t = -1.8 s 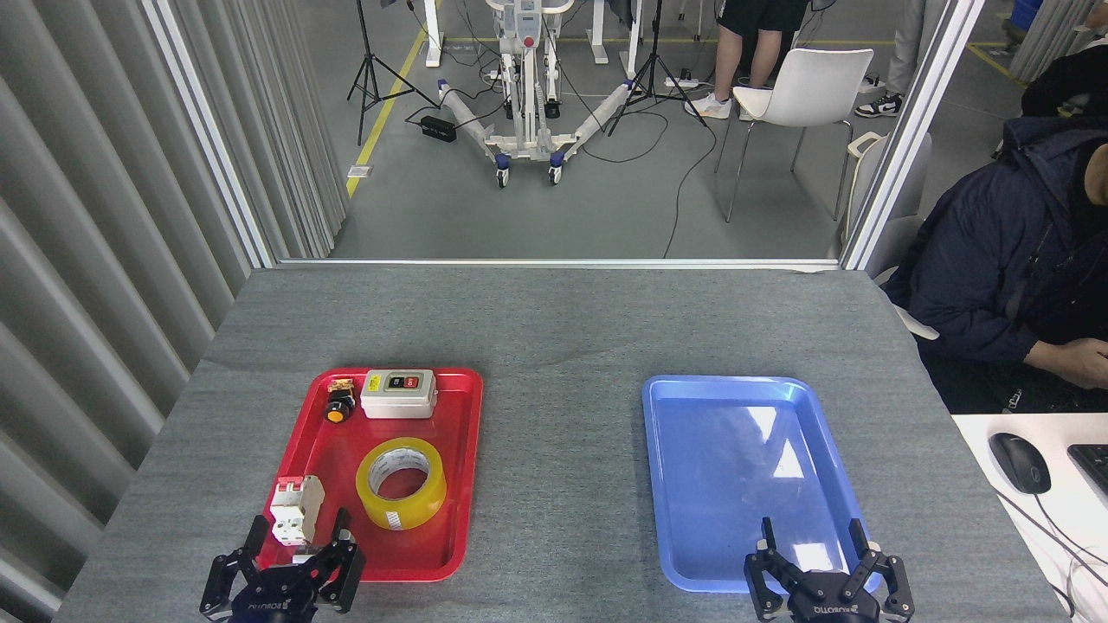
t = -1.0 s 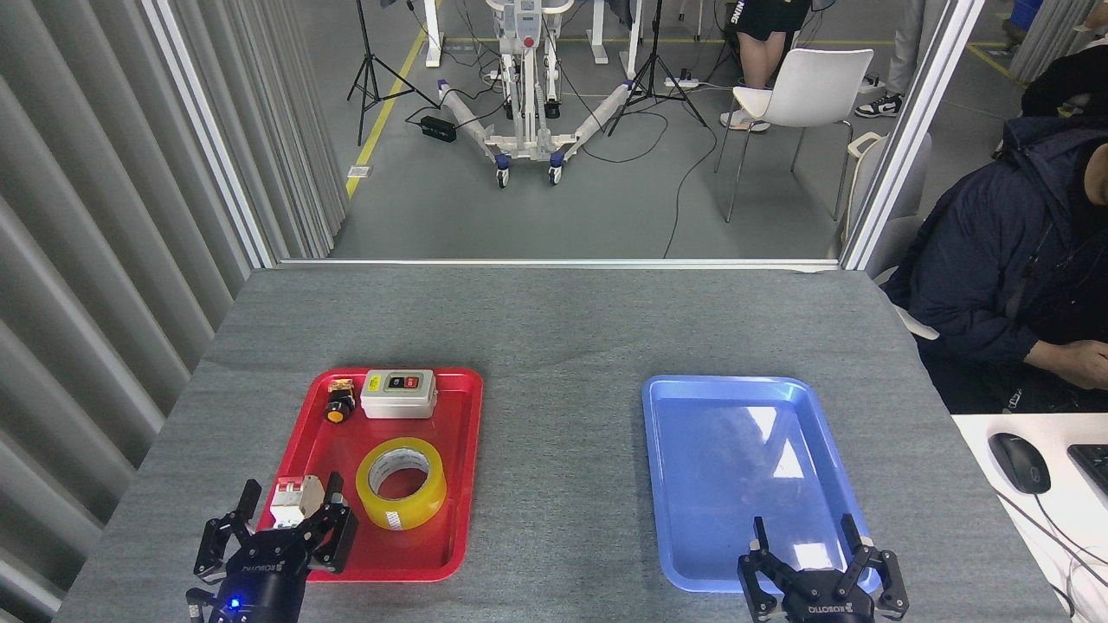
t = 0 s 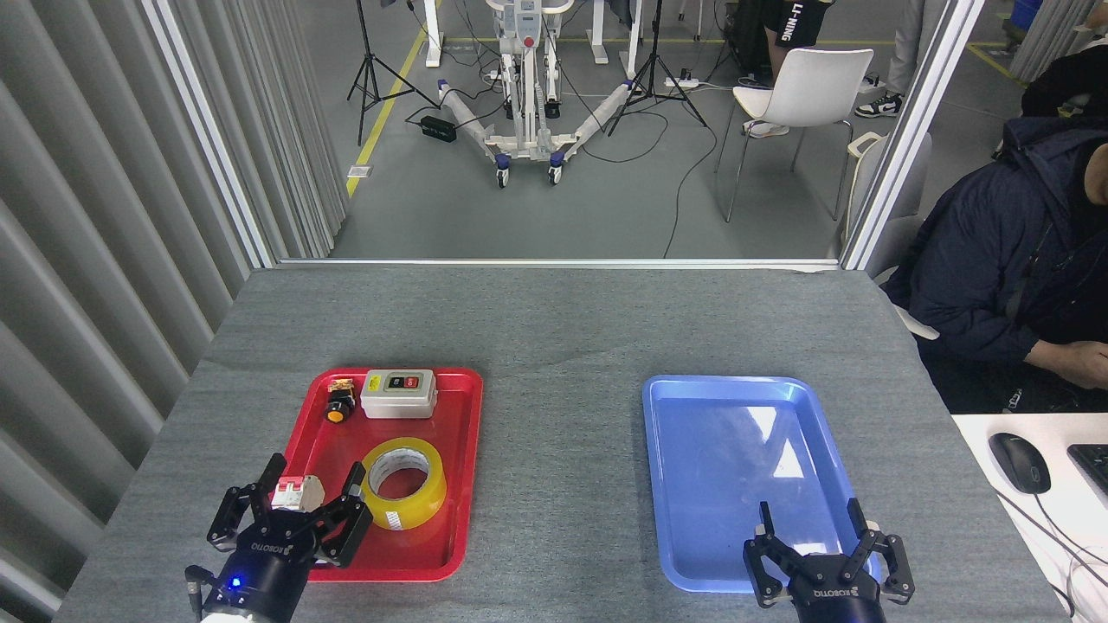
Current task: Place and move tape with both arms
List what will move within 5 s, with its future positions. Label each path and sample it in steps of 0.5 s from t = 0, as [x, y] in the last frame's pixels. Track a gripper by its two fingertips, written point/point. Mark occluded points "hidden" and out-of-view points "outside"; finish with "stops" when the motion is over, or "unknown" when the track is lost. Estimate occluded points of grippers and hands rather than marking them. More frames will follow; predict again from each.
robot's left gripper: [284, 449]/[357, 457] [346, 433]/[404, 431] [339, 423]/[399, 428] [354, 423]/[416, 442] [336, 459]/[397, 478] [350, 450]/[407, 472] [356, 453]/[400, 472] [365, 449]/[399, 464] [353, 446]/[385, 460] [352, 456]/[380, 472] [370, 467]/[384, 477]

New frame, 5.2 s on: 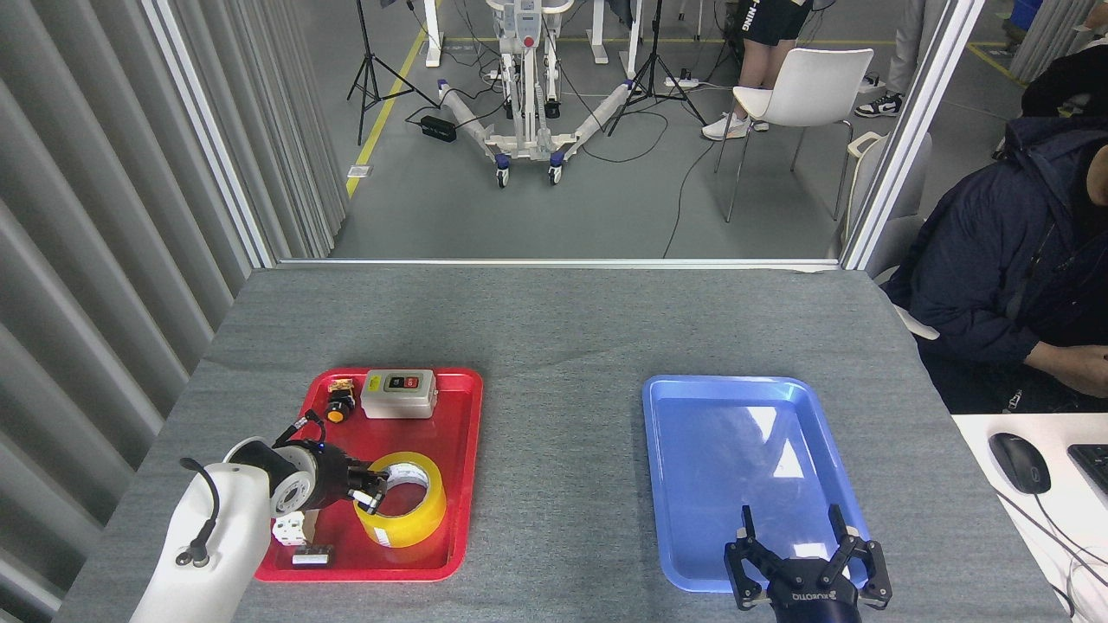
yellow tape roll: [400, 498] [401, 479] [428, 450] [445, 457] [464, 536] [532, 558] [537, 544] [535, 525] [538, 509] [534, 503] [528, 502]
robot's left gripper: [372, 468]/[384, 477] [368, 453]/[378, 458] [393, 430]/[400, 431] [419, 446]/[423, 445] [452, 533]/[453, 532] [521, 559]/[523, 557] [524, 547]/[526, 545] [520, 528]/[522, 526] [524, 512]/[525, 510] [519, 504]/[521, 502] [514, 506]/[515, 504]
robot's right gripper: [829, 507]/[748, 509] [830, 513]/[750, 515] [836, 510]/[755, 512] [855, 510]/[773, 509] [872, 511]/[789, 507] [845, 490]/[764, 513] [759, 485]/[718, 498] [668, 529]/[643, 564] [626, 510]/[611, 549] [580, 477]/[565, 485] [591, 473]/[572, 475]

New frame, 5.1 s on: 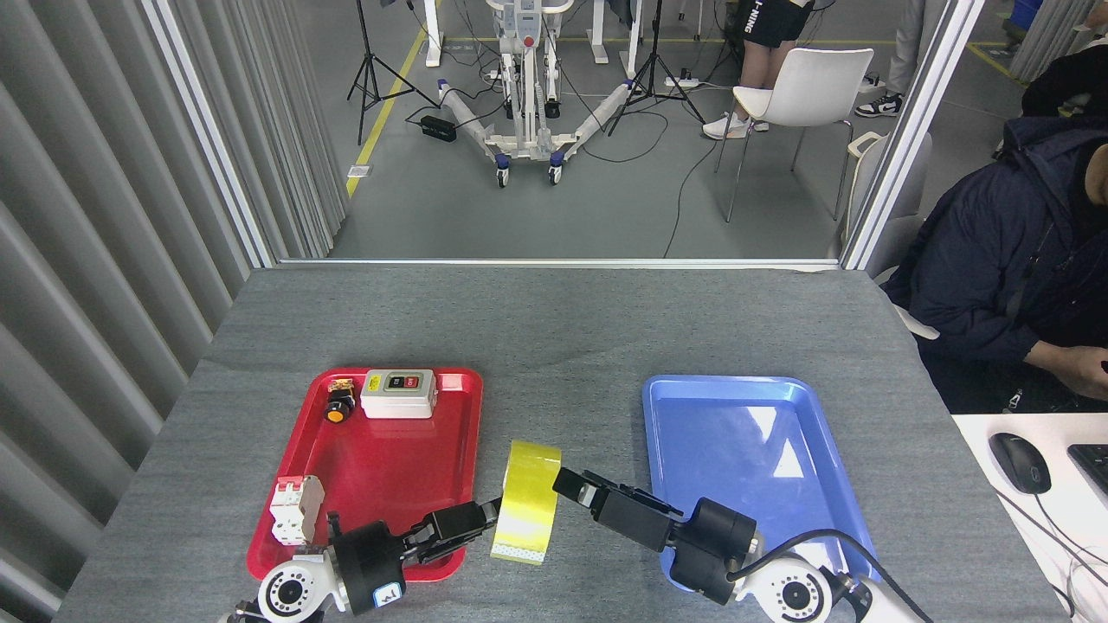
yellow tape roll: [526, 502] [521, 500] [518, 497] [516, 495] [512, 497] [517, 492] [526, 483] [534, 482] [619, 477] [762, 467] [778, 461]
robot's left gripper: [513, 505]/[514, 503] [507, 502]/[509, 500] [506, 501]/[507, 499] [502, 500]/[504, 498] [500, 500]/[502, 497] [465, 513]/[482, 498] [443, 511]/[459, 497] [346, 450]/[368, 430] [224, 412]/[282, 404] [243, 458]/[306, 465] [237, 465]/[299, 467]
robot's right gripper: [578, 479]/[557, 478] [548, 493]/[524, 493] [519, 479]/[500, 481] [519, 477]/[503, 477] [514, 479]/[504, 479] [509, 485]/[505, 485] [508, 477]/[508, 477] [508, 476]/[508, 476] [606, 483]/[606, 483] [739, 468]/[739, 468] [744, 458]/[744, 458]

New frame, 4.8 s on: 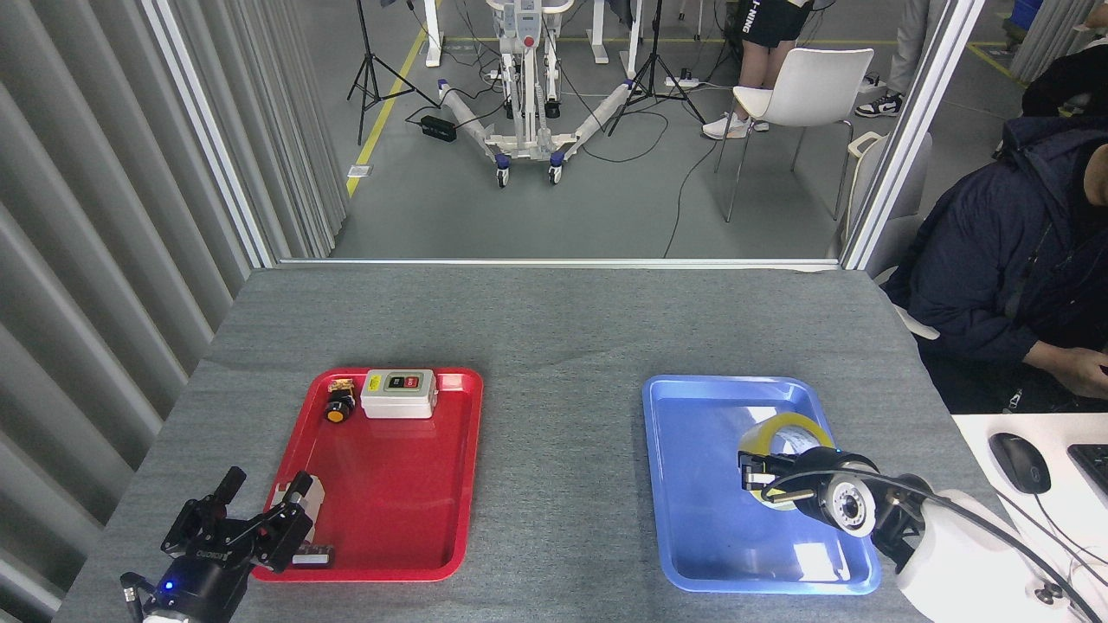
yellow tape roll: [786, 459] [762, 465] [763, 471] [758, 474] stops
robot's left gripper: [242, 464]/[302, 468] [232, 463]/[297, 468] [225, 453]/[294, 459] [224, 460]/[294, 464] [248, 464]/[315, 465] [281, 470]/[351, 473] [305, 462]/[374, 470] [323, 459]/[392, 465] stops
robot's right gripper: [750, 459]/[750, 459] [727, 460]/[727, 460] [730, 468]/[730, 468] [726, 471]/[720, 471] [737, 474]/[710, 471] [757, 467]/[699, 461] [773, 391]/[713, 392] [832, 354]/[760, 364] [919, 430]/[842, 431] [939, 489]/[857, 483] [944, 500]/[862, 492]

